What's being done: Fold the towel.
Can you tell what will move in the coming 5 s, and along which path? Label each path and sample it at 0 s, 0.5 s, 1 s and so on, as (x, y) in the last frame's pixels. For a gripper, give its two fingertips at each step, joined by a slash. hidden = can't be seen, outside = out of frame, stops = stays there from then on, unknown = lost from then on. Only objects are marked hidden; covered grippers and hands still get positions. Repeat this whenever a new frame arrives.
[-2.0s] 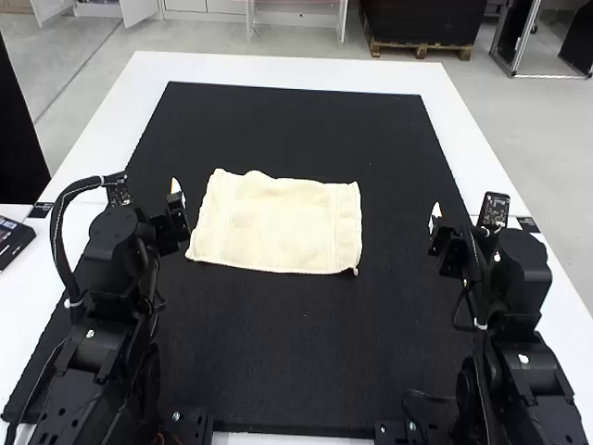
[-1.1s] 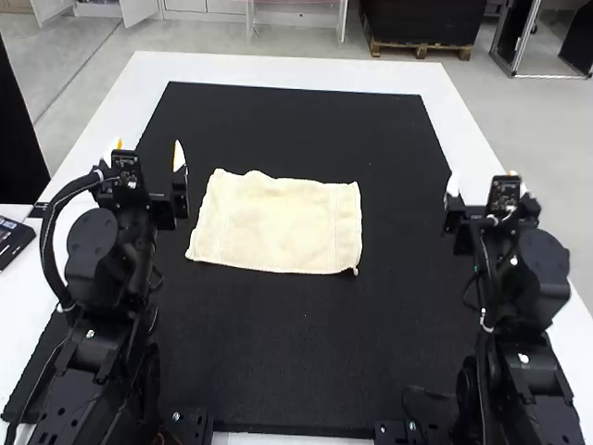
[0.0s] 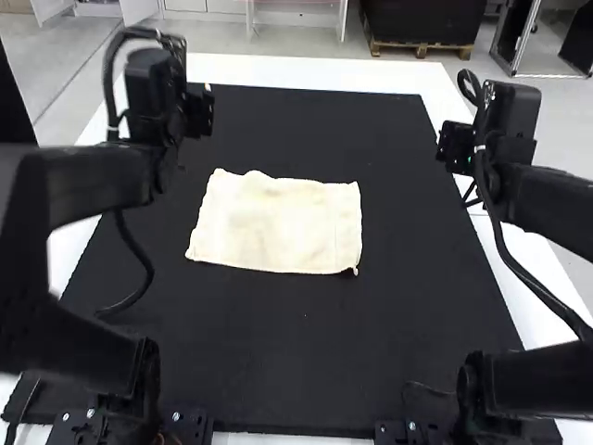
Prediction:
robot's left gripper: (160, 81)/(205, 88) (158, 130)/(198, 135) (160, 170)/(197, 171) (173, 189)/(207, 190) (177, 177)/(210, 178) (181, 173)/(213, 174) (184, 176)/(215, 176) (191, 175)/(221, 176) (199, 183)/(216, 184) (211, 183)/(211, 183) (211, 177)/(211, 177)
robot's right gripper: (447, 128)/(490, 130) (437, 147)/(479, 146) (407, 162)/(444, 157) (381, 187)/(413, 183) (366, 183)/(396, 178) (354, 189)/(382, 183) (347, 190)/(374, 185) (344, 191)/(371, 187) (348, 193)/(353, 192) stops

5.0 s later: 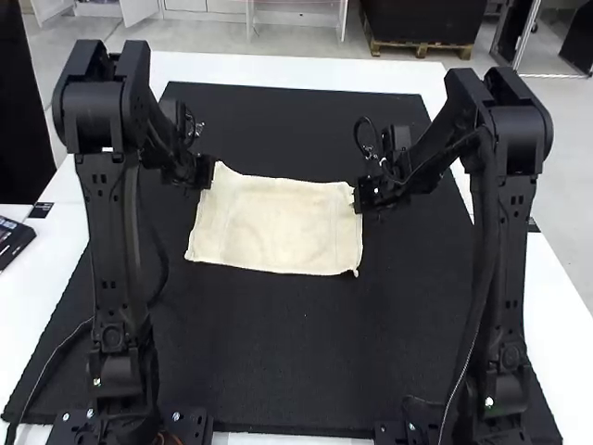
cream towel: (277, 223) (278, 225) (276, 224) (277, 226) (277, 232) (276, 242) (276, 247) (276, 249) (276, 249) (275, 249) (278, 244)
robot's left gripper: (211, 177)/(211, 177) (209, 179)/(209, 179) (204, 171)/(204, 171) (195, 175)/(195, 175) (193, 190)/(193, 190) (191, 214)/(191, 214) (175, 221)/(196, 224) (164, 213)/(200, 217) (154, 214)/(191, 213) (150, 205)/(188, 205) (150, 206)/(188, 205)
robot's right gripper: (351, 195)/(351, 195) (358, 185)/(358, 185) (359, 187)/(359, 187) (364, 184)/(364, 184) (368, 202)/(368, 202) (368, 230)/(368, 230) (364, 243)/(369, 242) (356, 242)/(381, 240) (352, 246)/(376, 245) (354, 250)/(354, 250) (360, 243)/(360, 243)

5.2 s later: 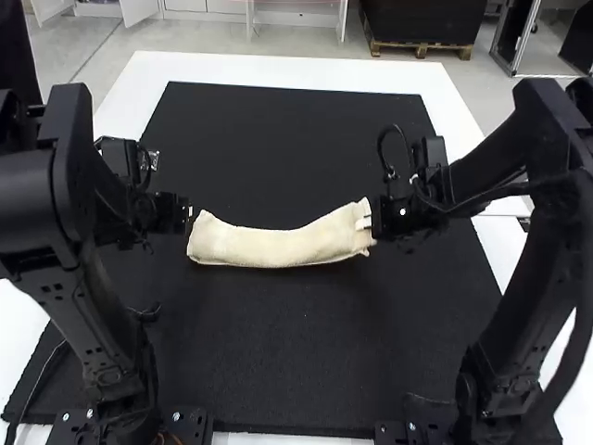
cream towel: (281, 241) (270, 238) (253, 238) (242, 239) (237, 240) (233, 240) stops
robot's left gripper: (150, 207)/(188, 206) (150, 203)/(188, 202) (145, 204)/(183, 201) (119, 206)/(159, 200) (121, 216)/(161, 209) (121, 215)/(161, 208) (120, 213)/(160, 207) (120, 210)/(160, 204) (121, 209)/(161, 203) (116, 184)/(156, 178) (133, 118)/(175, 116)
robot's right gripper: (360, 222)/(360, 222) (322, 206)/(322, 206) (277, 209)/(277, 209) (248, 212)/(248, 212) (230, 211)/(230, 211) (218, 211)/(225, 207) (215, 209)/(217, 208) (214, 213)/(214, 213) (221, 248)/(221, 248) (216, 199)/(216, 199) (247, 81)/(247, 81)

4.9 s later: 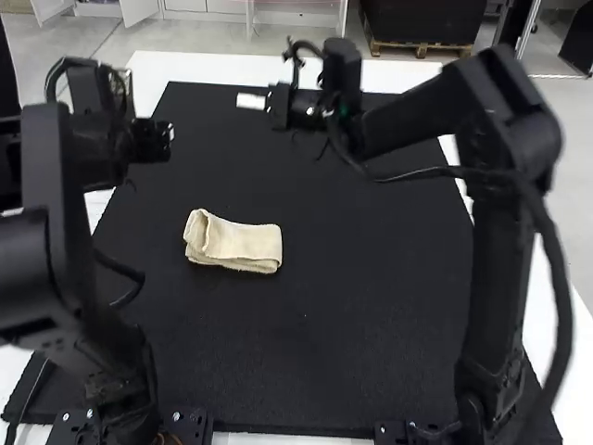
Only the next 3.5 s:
robot's left gripper: (126, 132)/(167, 128) (162, 86)/(206, 87) (146, 33)/(196, 36) (131, 14)/(187, 17) (104, 37)/(164, 39) (98, 61)/(162, 66) (102, 111)/(160, 114) (121, 170)/(173, 169)
robot's right gripper: (239, 97)/(239, 97) outside outside outside (460, 45)/(462, 44) (473, 83)/(496, 50) (474, 103)/(530, 99) (447, 177)/(494, 184)

